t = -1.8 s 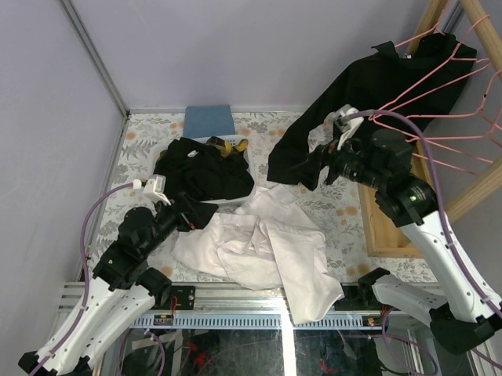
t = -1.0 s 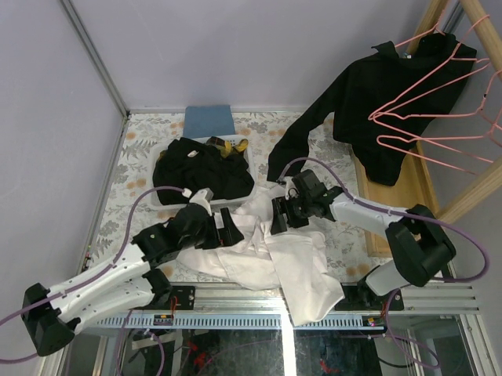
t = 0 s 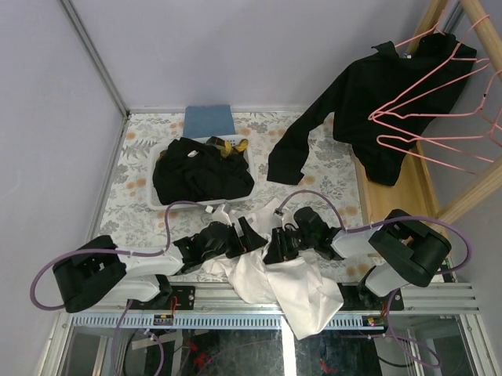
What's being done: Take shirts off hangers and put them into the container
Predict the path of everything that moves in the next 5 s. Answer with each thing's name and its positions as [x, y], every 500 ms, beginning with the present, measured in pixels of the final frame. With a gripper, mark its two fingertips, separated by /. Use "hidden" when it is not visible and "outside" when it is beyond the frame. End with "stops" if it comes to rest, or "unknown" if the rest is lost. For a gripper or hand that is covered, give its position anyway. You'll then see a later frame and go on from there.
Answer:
white shirt: [275, 267] [275, 267] [259, 263] [267, 269] [267, 268] [270, 264] [250, 226] [229, 194] [214, 185] [215, 175] [212, 174]
left gripper: [244, 217]/[267, 242] [255, 242]/[260, 246] [236, 222]/[239, 225] [267, 229]/[269, 260] [281, 241]/[278, 270] [270, 241]/[271, 246] [239, 197]/[242, 201] [218, 168]/[222, 171] [208, 165]/[212, 168] [208, 150]/[212, 154] [201, 160]/[205, 164]
right gripper: [264, 262]/[274, 230] [262, 257]/[277, 225] [281, 228]/[298, 209] [290, 231]/[300, 209] [290, 231]/[300, 209] [291, 230]/[301, 208] [291, 230]/[301, 208] [290, 230]/[301, 208] [289, 231]/[301, 208] stops

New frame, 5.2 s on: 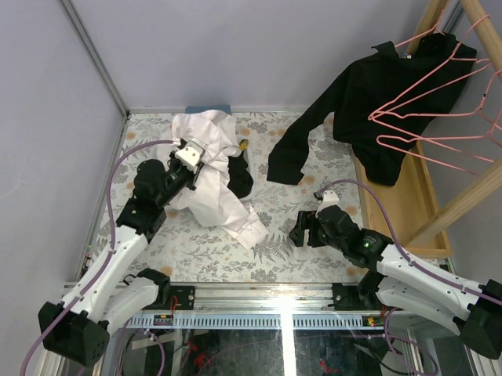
white shirt: [210, 174] [206, 177] [206, 179] [204, 179] [203, 179] [202, 178] [201, 176] [200, 173] [198, 169] stops
left gripper: [198, 165]/[201, 169] [199, 163]/[202, 167] [207, 168]/[209, 172] [192, 156]/[206, 167] [168, 177]/[194, 182] [154, 186]/[182, 187] [145, 186]/[174, 188] [141, 186]/[170, 189] [141, 184]/[169, 188] [141, 183]/[169, 188] [135, 186]/[162, 188]
right gripper: [289, 236]/[300, 211] [288, 236]/[300, 212] [287, 238]/[297, 213] [277, 237]/[287, 213] [260, 245]/[256, 220] [248, 237]/[240, 216] [238, 220]/[233, 210] [222, 198]/[219, 192] [202, 171]/[198, 165] [202, 157]/[191, 143] [206, 177]/[193, 154]

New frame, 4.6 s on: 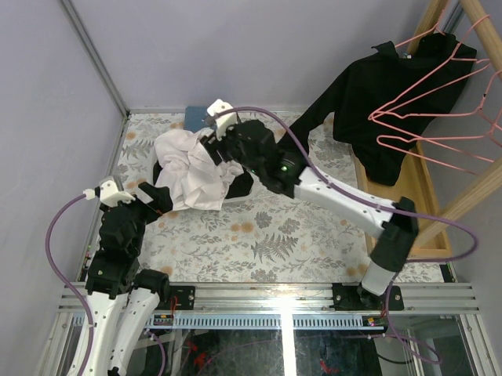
white shirt: [198, 167] [197, 166] [197, 165] [198, 167] [201, 168] [202, 169] [205, 176] [205, 180] stops
white plastic basket: [202, 172] [202, 172] [202, 172] [202, 172] [203, 173] [203, 173] [206, 180] [208, 185] stops
crumpled black garment: [202, 172] [202, 172] [202, 172] [202, 172] [204, 174] [204, 174] [207, 180] [210, 185] stops
left gripper: [141, 183]/[169, 188] [132, 187]/[160, 189] [128, 189]/[156, 189] [152, 167]/[174, 182] [163, 107]/[183, 134] [175, 116]/[192, 142] [185, 130]/[198, 155] [175, 131]/[190, 158] [163, 147]/[185, 172] [165, 172]/[190, 191] [165, 171]/[192, 190]
right gripper: [217, 164]/[200, 140] [202, 182]/[190, 159] [201, 196]/[190, 171] [218, 191]/[211, 162] [261, 206]/[269, 189] [264, 215]/[277, 196] [265, 222]/[274, 199] [270, 211]/[271, 185] [271, 149]/[293, 132] [278, 68]/[327, 70] [307, 43]/[350, 48]

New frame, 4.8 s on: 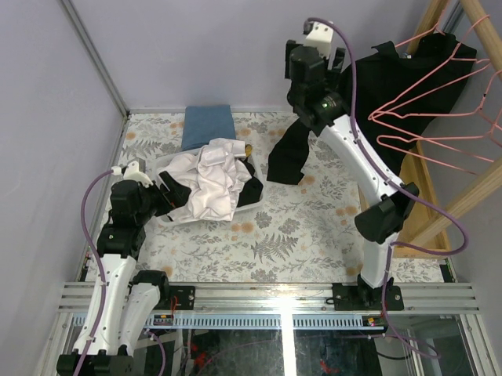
white shirt: [204, 180] [204, 180] [204, 180] [204, 180] [204, 180] [204, 180] [204, 180] [204, 180] [204, 180] [205, 177] [203, 169]
black button-up shirt: [382, 105] [382, 104] [382, 104] [383, 101] [384, 97] [373, 96] [352, 100] [316, 124] [297, 172] [302, 194] [315, 199]
pink wire hanger: [424, 60] [423, 58] [423, 56] [424, 51] [425, 43] [401, 41] [364, 40] [313, 57] [295, 114] [314, 144] [330, 152]
left gripper: [165, 172]/[191, 190] [166, 171]/[192, 190] [167, 171]/[193, 190] [167, 171]/[193, 190] [167, 171]/[193, 190] [167, 171]/[192, 190] [165, 171]/[191, 189] [160, 173]/[189, 188] [169, 178]/[204, 197] [202, 187]/[232, 213] [228, 188]/[246, 214]
right gripper: [289, 42]/[341, 49] [328, 46]/[360, 48] [366, 50]/[379, 48] [380, 47]/[385, 44] [376, 40]/[381, 38] [352, 45]/[357, 42] [329, 59]/[334, 57] [316, 91]/[318, 87] [307, 150]/[307, 146] [321, 181]/[321, 176] [336, 192]/[335, 188]

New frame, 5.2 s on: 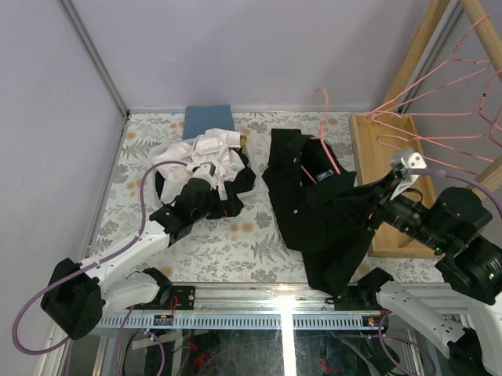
black button-up shirt: [318, 207] [304, 214] [296, 219] [294, 222] [293, 222] [281, 232] [264, 244] [247, 256] stops
pink wire hanger: [328, 162] [286, 202] [268, 215] [263, 216] [260, 215] [250, 218] [238, 221] [225, 225] [223, 224] stops
white plastic basket: [203, 170] [197, 164] stops
crumpled black garment: [205, 172] [198, 165] stops
left gripper: [230, 185]/[244, 206] [192, 171]/[221, 185] [189, 187]/[223, 195] [232, 199]/[246, 207] [249, 198]/[255, 202] [245, 200]/[249, 203] [234, 202]/[238, 205] [223, 204]/[227, 207] [222, 202]/[225, 205] stops
right gripper: [335, 204]/[334, 199] [325, 223]/[324, 218] [307, 224]/[306, 219] [297, 222]/[296, 216] [296, 222]/[295, 217] [290, 219]/[294, 207] [283, 214]/[292, 195] [276, 209]/[291, 182] [270, 215]/[276, 186] [264, 221]/[259, 190] [260, 221]/[250, 189]

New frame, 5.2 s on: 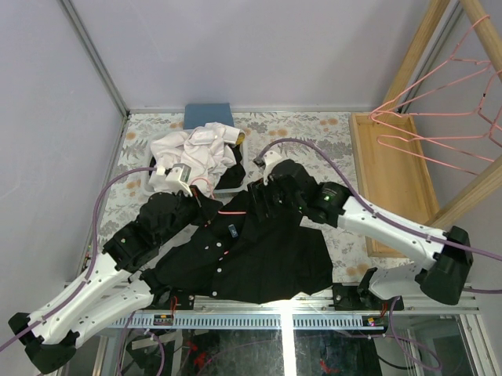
pink wire hanger: [220, 224] [220, 224] [220, 224] [216, 223] [213, 215] [214, 218] [218, 226] [217, 231] [212, 230] [223, 210] [261, 175]
left gripper: [220, 202]/[223, 205] [220, 202]/[223, 206] [220, 203]/[223, 206] [215, 202]/[218, 206] [201, 200]/[205, 203] [205, 203]/[208, 206] [215, 207]/[218, 211] [216, 210]/[219, 213] [203, 208]/[210, 212] [195, 203]/[214, 209] [187, 203]/[208, 207]
right gripper: [258, 219]/[249, 186] [259, 219]/[250, 191] [260, 219]/[252, 196] [268, 209]/[264, 202] [288, 201]/[287, 195] [286, 211]/[286, 201] [276, 228]/[277, 211] [272, 237]/[274, 219] [278, 236]/[281, 226] [290, 225]/[292, 221] [324, 208]/[326, 204]

